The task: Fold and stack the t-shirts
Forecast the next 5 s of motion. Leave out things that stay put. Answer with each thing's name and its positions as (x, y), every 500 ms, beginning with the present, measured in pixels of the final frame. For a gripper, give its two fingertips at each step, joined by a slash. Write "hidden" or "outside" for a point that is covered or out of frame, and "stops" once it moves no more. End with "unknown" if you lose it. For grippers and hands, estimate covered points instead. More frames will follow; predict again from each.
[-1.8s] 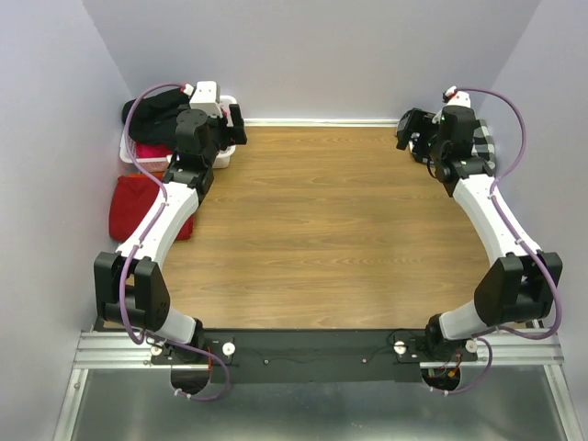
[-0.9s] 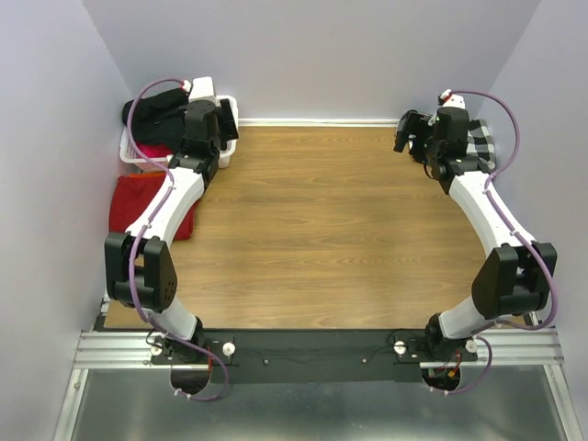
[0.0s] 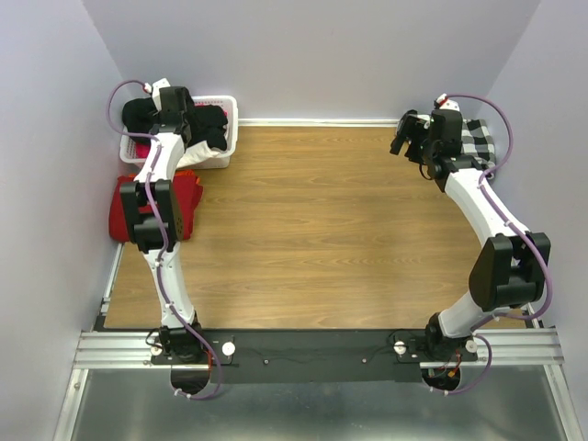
black floral-print t-shirt: (173, 121) (173, 121) (178, 119) (215, 109) (294, 110) (336, 156) (313, 191) (306, 198) (303, 197) (299, 196) (298, 195)
robot's left gripper: (173, 134)/(191, 123) (180, 134)/(183, 132) (185, 131)/(185, 131) (216, 79)/(216, 79) (291, 54)/(291, 54) (310, 58)/(310, 58) (320, 123)/(320, 123) (285, 116)/(285, 116) (269, 119)/(269, 119) (260, 125)/(260, 125) (257, 128)/(257, 128)
robot's right gripper: (393, 143)/(422, 151) (393, 145)/(421, 153) (393, 145)/(422, 153) (399, 143)/(428, 153) (423, 126)/(451, 142) (425, 136)/(452, 153) (413, 155)/(440, 169) (347, 202)/(376, 200) (321, 251)/(344, 245) (341, 262)/(361, 260) (350, 268)/(363, 267)

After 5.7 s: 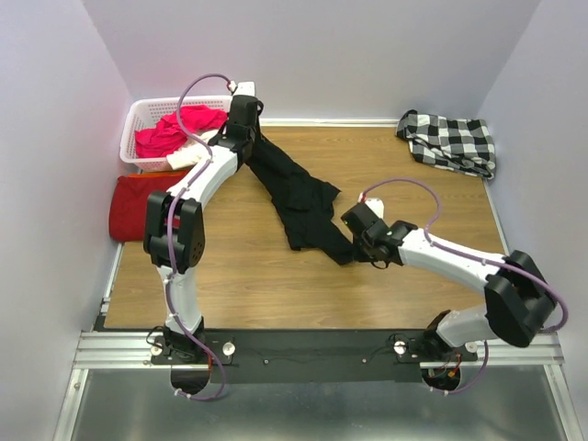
black floral-print t-shirt: (298, 194) (303, 182) (320, 161) (334, 182) (326, 225) stops
robot's left gripper: (250, 130)/(250, 130) (236, 104)/(236, 104) (228, 71)/(228, 71) (242, 133)/(242, 133) (251, 214)/(251, 214) (229, 219)/(247, 213) (260, 176)/(279, 174) (325, 190)/(334, 193) (334, 208)/(345, 214) (343, 217)/(356, 225) (347, 219)/(353, 223)
robot's right gripper: (361, 254)/(361, 254) (410, 173)/(410, 173) (460, 118)/(460, 118) (497, 107)/(497, 107) (438, 198)/(438, 198) (433, 204)/(433, 204) (429, 207)/(429, 207) (423, 222)/(423, 222) (422, 229)/(422, 229) stops

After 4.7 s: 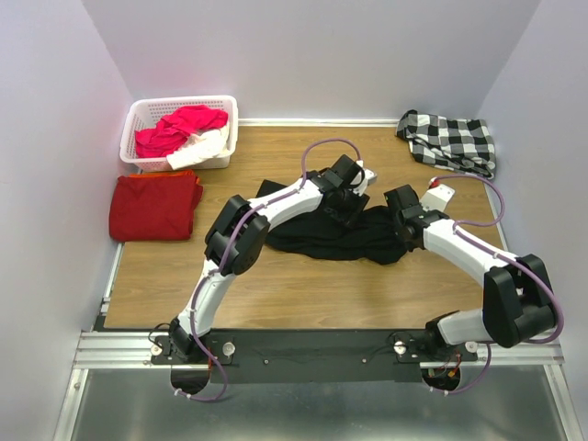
black floral-print t-shirt: (322, 227) (322, 227) (322, 226) (322, 227) (322, 227) (322, 227) (322, 227) (322, 227) (321, 224) (323, 206) (331, 164)
robot's left gripper: (344, 218)/(357, 226) (347, 218)/(347, 219) (339, 189)/(340, 189) (337, 188)/(337, 188) (334, 192)/(345, 197) (351, 210)/(362, 217) (345, 208)/(356, 214) (347, 213)/(351, 215) (341, 207)/(341, 207) (287, 111)/(287, 111) (222, 52)/(222, 52)
robot's right gripper: (422, 231)/(422, 231) (422, 231)/(422, 231) (422, 231)/(422, 231) (421, 231)/(421, 231) (421, 231)/(421, 231) (422, 233)/(422, 233) (423, 232)/(423, 232) (424, 233)/(424, 233) (424, 233)/(424, 233) (437, 179)/(437, 179) (481, 92)/(481, 92)

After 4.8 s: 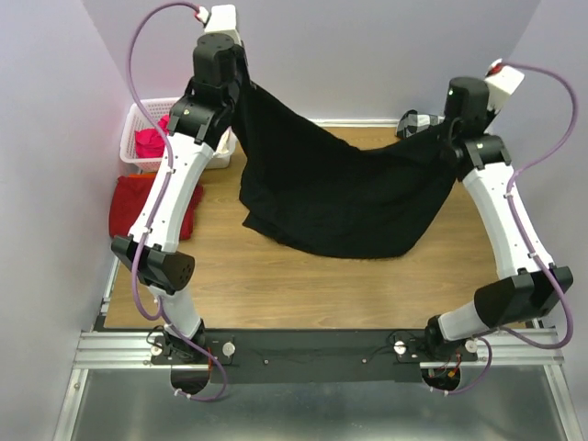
black floral-print t-shirt: (334, 184) (327, 134) (333, 120) (335, 152) (322, 176) (340, 119) (336, 168) (332, 212) (331, 217) (337, 209) (342, 167)
robot's left gripper: (238, 67)/(238, 67) (201, 34)/(201, 34) (138, 21)/(138, 21) outside (204, 20)/(204, 20) outside (226, 198)/(226, 198) (219, 214)/(219, 214) (218, 231)/(218, 231) (211, 201)/(211, 201) (209, 119)/(209, 119)
robot's right gripper: (472, 118)/(472, 118) (509, 50)/(509, 50) outside outside (494, 32)/(494, 32) outside (458, 200)/(458, 200) (438, 255)/(438, 255) (437, 260)/(437, 260) (455, 217)/(455, 217) (510, 105)/(510, 105)

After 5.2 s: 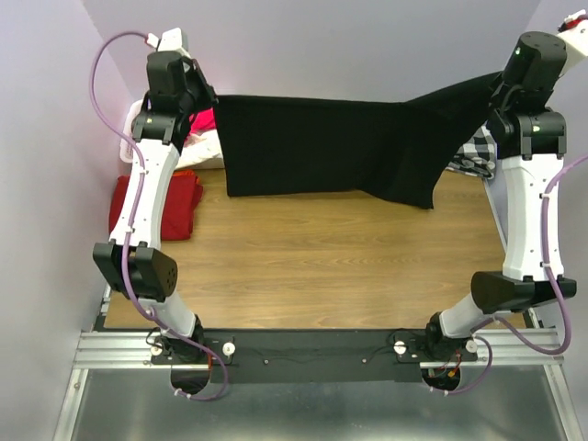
black floral-print t-shirt: (342, 143) (366, 124) (360, 124) (354, 123) (356, 111) (363, 113) (334, 190) (334, 207) (335, 207) (335, 201) (335, 198)
robot's left gripper: (209, 88)/(209, 88) (193, 68)/(193, 68) (163, 43)/(163, 43) (208, 48)/(208, 48) (203, 12)/(203, 12) (203, 99)/(203, 99) (221, 194)/(221, 194) (218, 245)/(218, 245) (208, 256)/(208, 256) (208, 219)/(208, 219) (215, 206)/(215, 206)
robot's right gripper: (522, 74)/(522, 74) outside outside (526, 13)/(526, 13) outside (531, 99)/(531, 99) (451, 226)/(451, 226) (426, 276)/(426, 276) (432, 277)/(432, 277) (443, 247)/(443, 247) (451, 234)/(451, 234)

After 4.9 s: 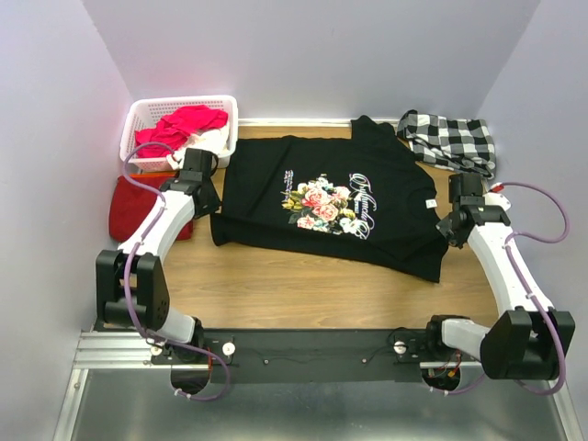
robot's left gripper: (214, 209)/(214, 209) (221, 196)/(221, 196) (223, 191)/(229, 189) (211, 197)/(235, 190) (216, 225)/(225, 222) (217, 232)/(226, 229) (216, 232)/(225, 229) (222, 230)/(222, 230) (213, 218)/(213, 218) (206, 212)/(206, 212) (193, 216)/(214, 211)
robot's right gripper: (450, 236)/(450, 236) (451, 220)/(451, 220) (445, 207)/(449, 211) (445, 190)/(457, 201) (425, 229)/(435, 239) (423, 231)/(432, 240) (421, 231)/(430, 240) (421, 233)/(429, 242) (419, 247)/(426, 253) (420, 252)/(426, 257) (426, 253)/(432, 259)

